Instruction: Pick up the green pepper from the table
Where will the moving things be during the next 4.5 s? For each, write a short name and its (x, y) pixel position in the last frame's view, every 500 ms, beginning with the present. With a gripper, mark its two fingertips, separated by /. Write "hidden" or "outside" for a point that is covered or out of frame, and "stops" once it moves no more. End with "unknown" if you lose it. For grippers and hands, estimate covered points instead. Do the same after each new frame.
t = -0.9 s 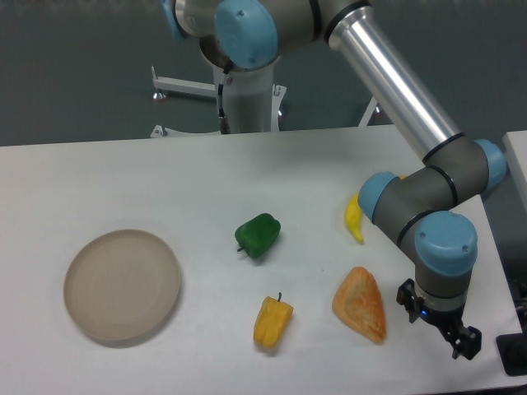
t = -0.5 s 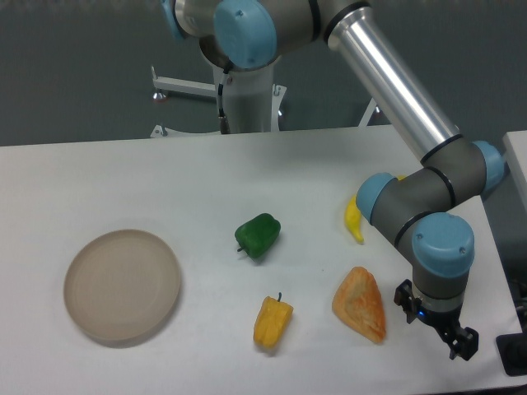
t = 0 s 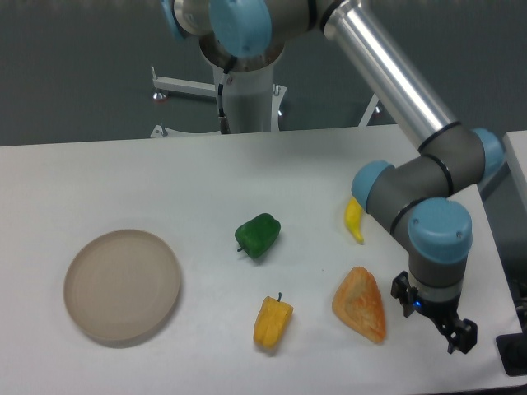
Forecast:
green bell pepper: (258, 235) (258, 235) (258, 235) (258, 235) (258, 235) (258, 235) (257, 235) (268, 237) (319, 245) (371, 253)
gripper: (452, 349)/(411, 316) (440, 302)/(396, 274) (387, 248)/(345, 226) (318, 236)/(282, 212) (289, 229)/(255, 205) (283, 233)/(250, 209) (277, 239)/(245, 214) (268, 236)/(257, 228) (323, 242)/(311, 233) (386, 252)/(373, 243)

